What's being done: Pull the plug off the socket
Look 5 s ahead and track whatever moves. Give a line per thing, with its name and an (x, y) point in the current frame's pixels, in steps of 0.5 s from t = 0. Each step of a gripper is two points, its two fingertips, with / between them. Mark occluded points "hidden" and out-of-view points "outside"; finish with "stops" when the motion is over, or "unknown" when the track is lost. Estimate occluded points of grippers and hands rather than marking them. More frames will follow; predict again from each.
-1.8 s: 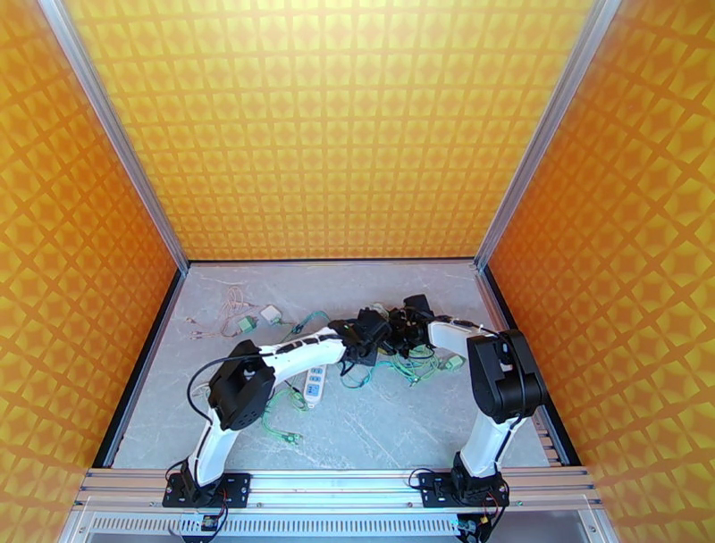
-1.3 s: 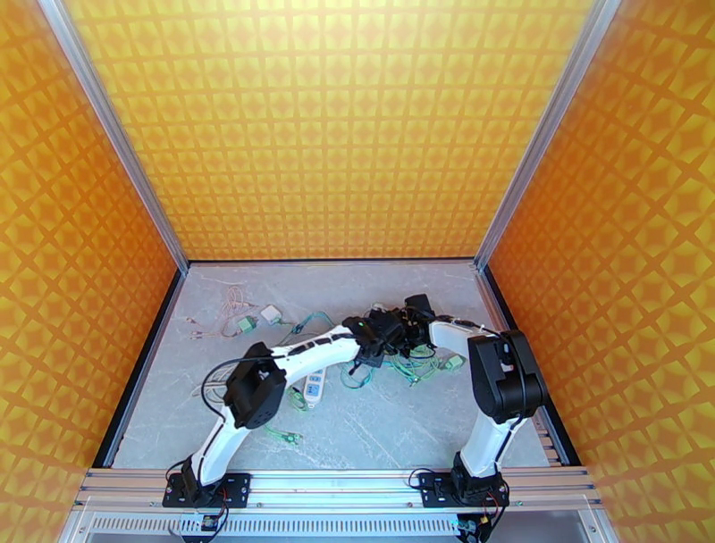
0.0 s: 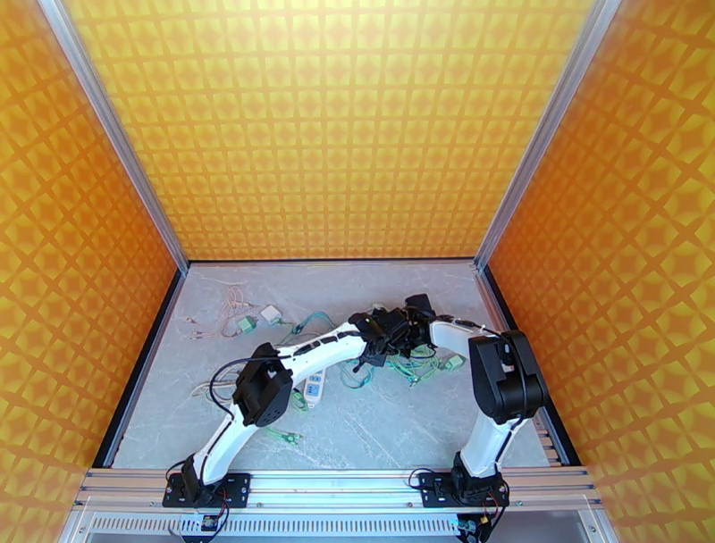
left gripper: (375, 360)/(364, 352) (373, 357)/(362, 350) (374, 357)/(363, 351) (373, 357)/(362, 350) (373, 356)/(362, 350) (373, 356)/(362, 349) (373, 356)/(362, 349) (370, 364)/(368, 354) (360, 381)/(368, 368) (357, 399)/(364, 384) (364, 387)/(371, 370)
right gripper: (381, 351)/(378, 342) (381, 351)/(378, 342) (382, 351)/(378, 342) (381, 351)/(378, 342) (382, 351)/(378, 342) (382, 351)/(379, 343) (382, 352)/(379, 343) (385, 342)/(382, 332) (391, 328)/(387, 318) (393, 323)/(388, 313) (391, 330)/(386, 320)

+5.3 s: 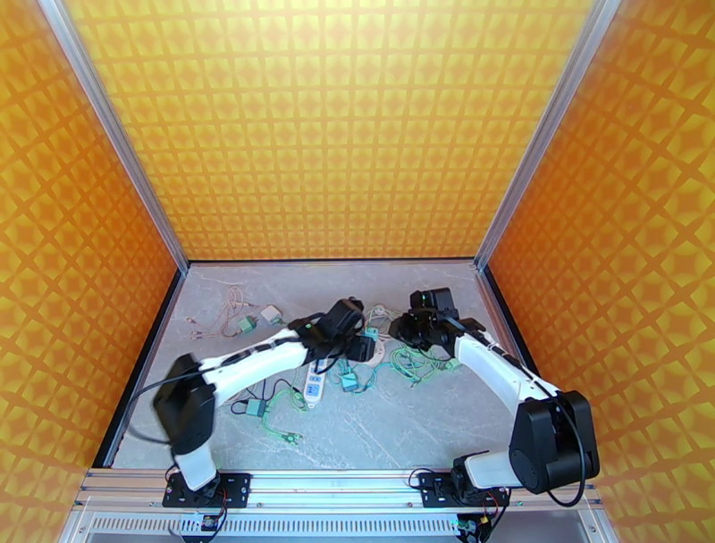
left gripper: (366, 360)/(372, 343) (366, 356)/(366, 342) (365, 353)/(360, 341) (364, 350)/(355, 341) (363, 349)/(354, 340) (361, 349)/(353, 340) (363, 349)/(355, 340) (365, 350)/(356, 341) (361, 346)/(353, 339) (364, 348)/(355, 339) (356, 340)/(353, 330)
right gripper: (393, 340)/(389, 330) (388, 344)/(384, 335) (382, 349)/(379, 340) (377, 353)/(375, 344) stops

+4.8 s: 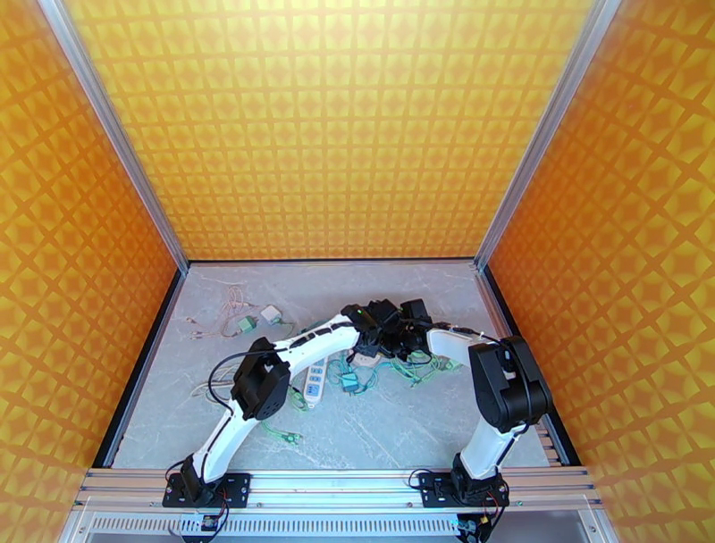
left gripper: (365, 350)/(356, 341) (342, 326)/(349, 315) (339, 322)/(347, 311) (335, 318)/(346, 307) (339, 313)/(349, 302) (363, 334)/(369, 322) (378, 342)/(369, 334) (378, 343)/(365, 336) stops
right gripper: (374, 352)/(373, 343) (374, 352)/(373, 343) (375, 352)/(374, 343) (376, 352)/(375, 343) (378, 352)/(377, 343) (386, 348)/(383, 339) (392, 358)/(390, 349) (390, 358)/(388, 349) (381, 355)/(379, 346) (373, 360)/(369, 350) (371, 359)/(366, 349)

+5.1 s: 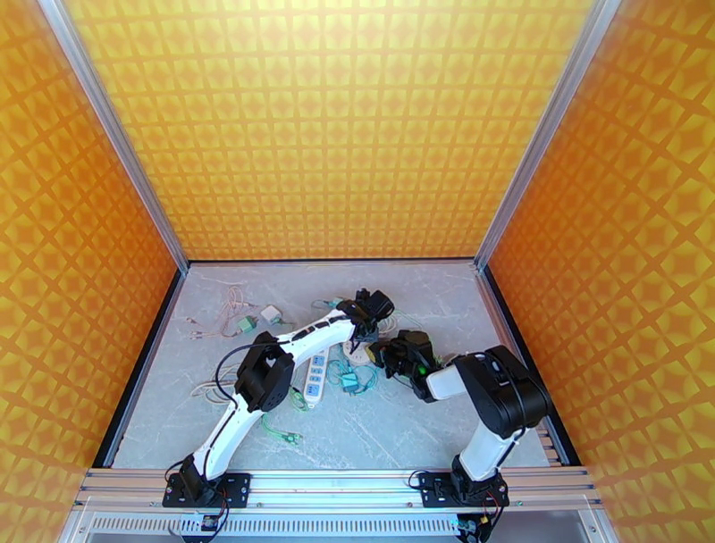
left gripper: (373, 340)/(361, 334) (374, 341)/(362, 335) (372, 340)/(360, 334) (374, 340)/(362, 334) (373, 340)/(361, 334) (375, 340)/(363, 334) (376, 341)/(363, 336) (371, 339)/(364, 331) (356, 337)/(360, 325) (338, 350)/(344, 340) (346, 353)/(352, 343)
right gripper: (371, 359)/(365, 349) (371, 359)/(366, 349) (371, 358)/(366, 347) (371, 358)/(366, 347) (371, 358)/(366, 347) (372, 358)/(368, 347) (378, 358)/(373, 349) (382, 349)/(378, 340) (373, 337)/(374, 330) (359, 339)/(371, 338) (359, 338)/(374, 338)

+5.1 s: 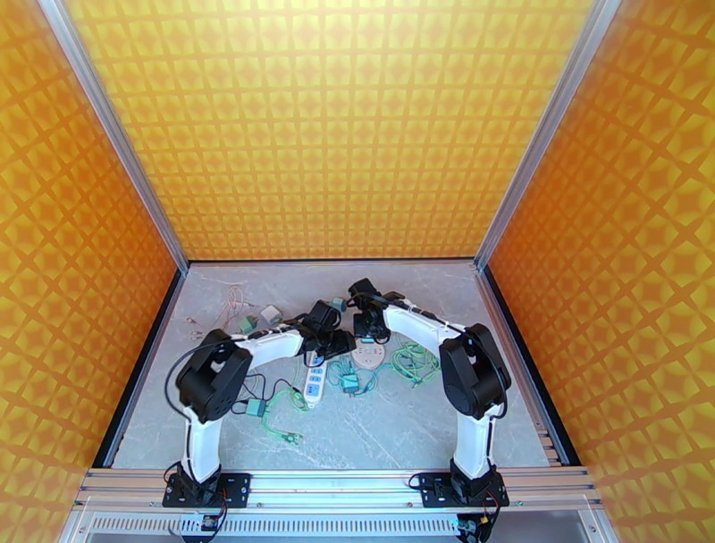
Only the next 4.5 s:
left gripper: (349, 353)/(355, 343) (352, 354)/(359, 344) (352, 354)/(360, 345) (352, 355)/(361, 346) (352, 355)/(361, 346) (352, 355)/(361, 346) (355, 357)/(362, 347) (358, 358)/(364, 348) stops

